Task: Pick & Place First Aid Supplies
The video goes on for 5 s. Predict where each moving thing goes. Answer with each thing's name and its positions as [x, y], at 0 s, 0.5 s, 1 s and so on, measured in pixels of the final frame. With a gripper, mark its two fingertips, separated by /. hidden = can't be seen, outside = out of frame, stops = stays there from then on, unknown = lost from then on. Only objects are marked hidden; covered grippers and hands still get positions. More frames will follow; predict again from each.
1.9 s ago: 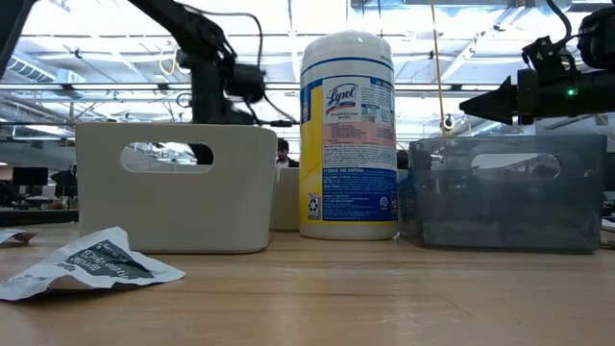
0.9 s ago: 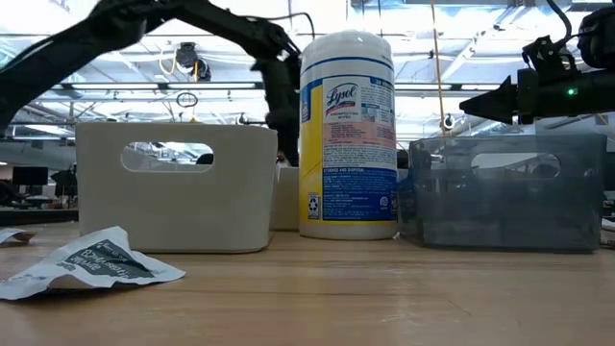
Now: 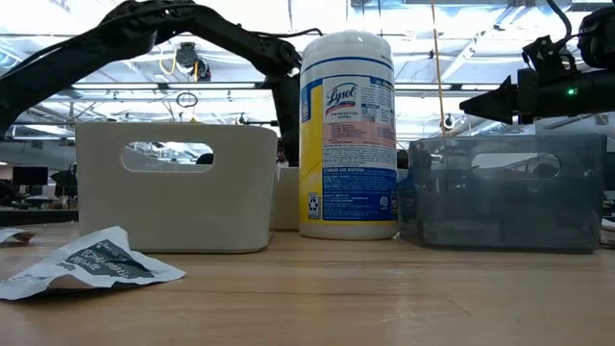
robot's left gripper: [305, 183]/[307, 183] [279, 159]/[295, 155] [242, 141]/[259, 136] [175, 140]/[191, 135] [117, 158]/[133, 155] [115, 210]/[135, 210] [114, 224]/[124, 226] [135, 190]/[136, 190] [162, 159]/[162, 159] [242, 151]/[242, 151] [286, 172]/[286, 172]

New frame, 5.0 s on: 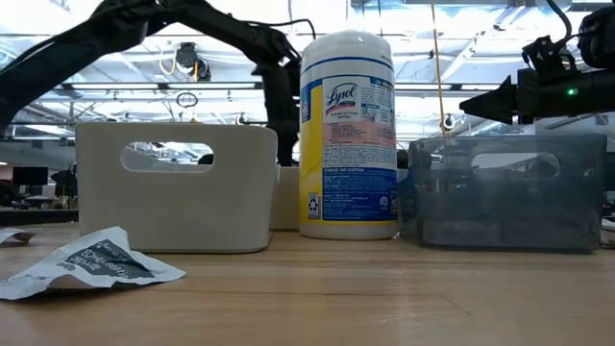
robot's left gripper: [286, 172]/[286, 172] [299, 188]/[299, 188] [280, 174]/[286, 176] [242, 158]/[262, 157] [189, 132]/[212, 129] [76, 119]/[100, 112] [71, 135]/[70, 114] [36, 197]/outside [8, 245]/outside [1, 245]/outside [2, 148]/outside

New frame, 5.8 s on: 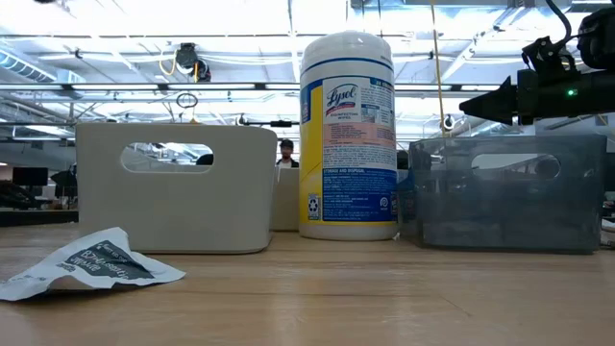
white and black first aid packet: hidden [88, 27] [136, 83] hidden hidden hidden hidden hidden hidden hidden hidden
robot's left gripper: outside outside [116, 91]/[116, 91] [208, 134]/[207, 134] [272, 156]/[272, 156] [289, 179]/[289, 179] [285, 159]/[296, 162] [262, 151]/[286, 147] [223, 138]/[248, 134] [126, 126]/[158, 125] [7, 111]/[46, 109]

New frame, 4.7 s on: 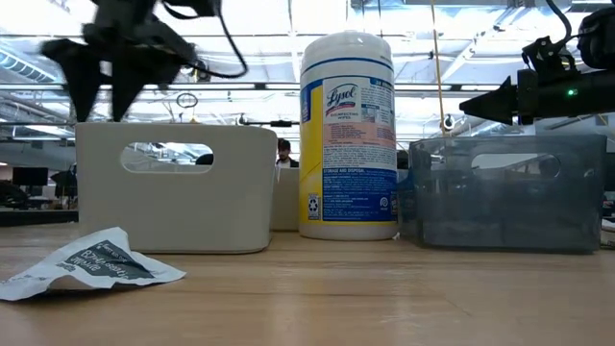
small white packet: hidden hidden hidden hidden hidden [10, 143] hidden hidden [190, 153] hidden hidden
robot's left gripper: [81, 121]/[114, 120] outside outside outside outside outside [105, 99]/[105, 99] [152, 143]/[152, 143] [221, 149]/[221, 149] [283, 168]/[283, 168] [289, 185]/[292, 184]

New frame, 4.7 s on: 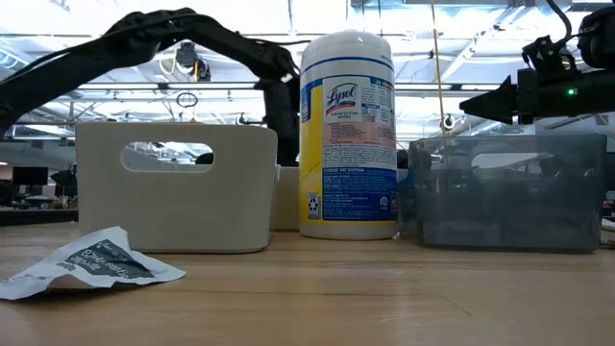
robot's left gripper: [285, 183]/[285, 183] [287, 186]/[296, 183] [265, 163]/[283, 157] [251, 151]/[270, 145] [180, 137]/[201, 130] [63, 130]/[84, 126] outside outside outside outside outside

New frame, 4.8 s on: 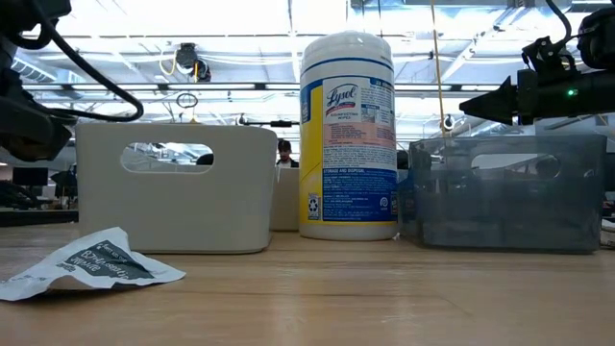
small white packet: hidden hidden hidden [111, 126] [145, 146] hidden hidden hidden hidden hidden hidden
robot's left gripper: outside outside outside [104, 123]/[104, 123] [147, 154]/[147, 154] [247, 152]/[247, 152] [294, 180]/[294, 180] [287, 185]/[296, 181] [285, 178]/[302, 171] [260, 152]/[277, 145] [237, 143]/[256, 135]

